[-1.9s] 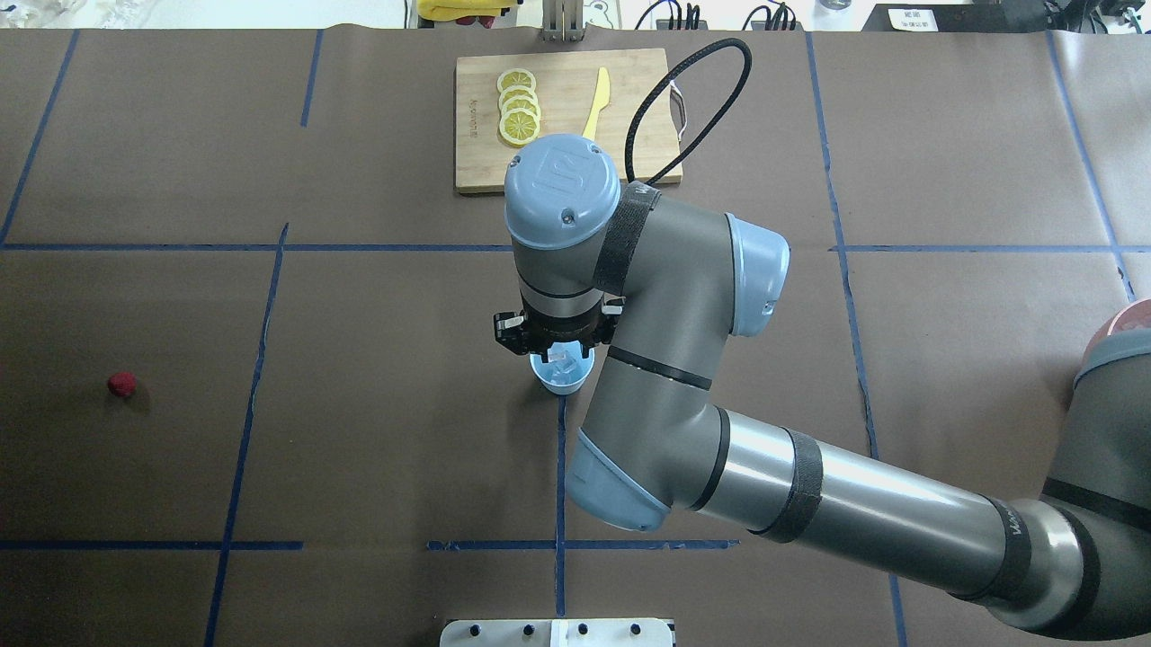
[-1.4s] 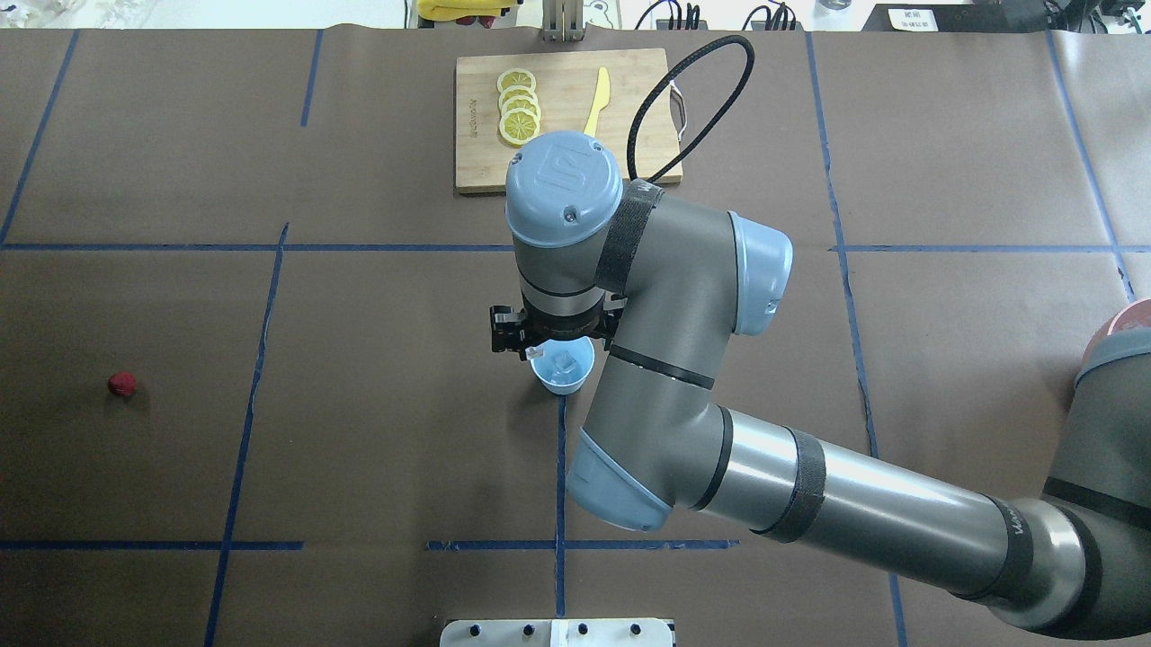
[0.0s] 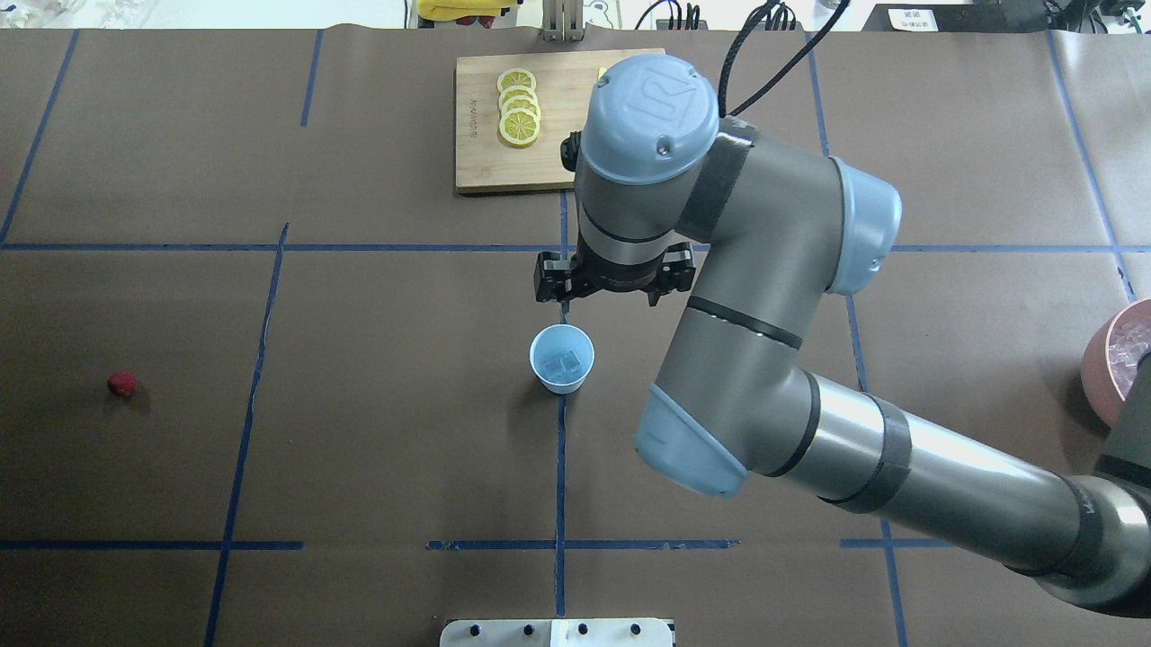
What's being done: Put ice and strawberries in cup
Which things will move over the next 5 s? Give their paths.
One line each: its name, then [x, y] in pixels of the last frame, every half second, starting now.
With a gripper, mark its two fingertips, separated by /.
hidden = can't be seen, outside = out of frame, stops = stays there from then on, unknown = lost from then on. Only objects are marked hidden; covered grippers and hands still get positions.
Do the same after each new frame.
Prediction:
red strawberry: [122, 385] [122, 385] [122, 385] [122, 385] [122, 385] [122, 385] [122, 385] [122, 385] [123, 385] [130, 383] [175, 363]
left gripper: outside [0, 313]/[23, 304] [16, 332]/[70, 324] [44, 359]/[122, 352] [66, 374]/[142, 367] [76, 379]/[150, 371] [84, 383]/[155, 377] [90, 388]/[156, 383] [102, 390]/[150, 385] [118, 386]/[145, 383] [161, 366]/[190, 362]
right gripper: [565, 309]/[653, 302] [713, 267]/[803, 256] [876, 237]/[966, 220] [975, 220]/[1064, 202] [1004, 217]/[1092, 198] stops

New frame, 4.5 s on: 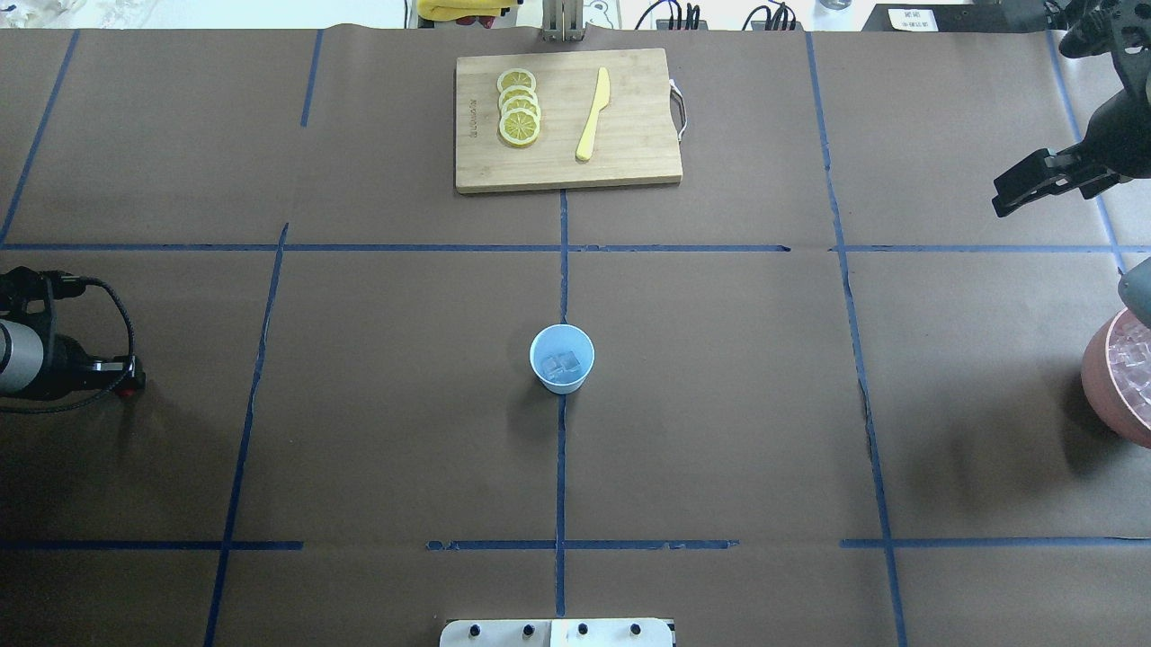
red strawberry: [126, 385] [170, 365] [222, 347] [400, 345] [528, 348] [557, 355] [565, 359] [570, 366] stops
left gripper: [113, 388]/[140, 385] [157, 368]/[186, 364] [207, 349]/[238, 345] [385, 348]/[416, 343] [514, 351]/[544, 346] [542, 357]/[573, 351] [536, 353]/[579, 346] [507, 343]/[578, 331] [414, 328]/[501, 319] [239, 289]/[331, 294] [40, 234]/[136, 252]

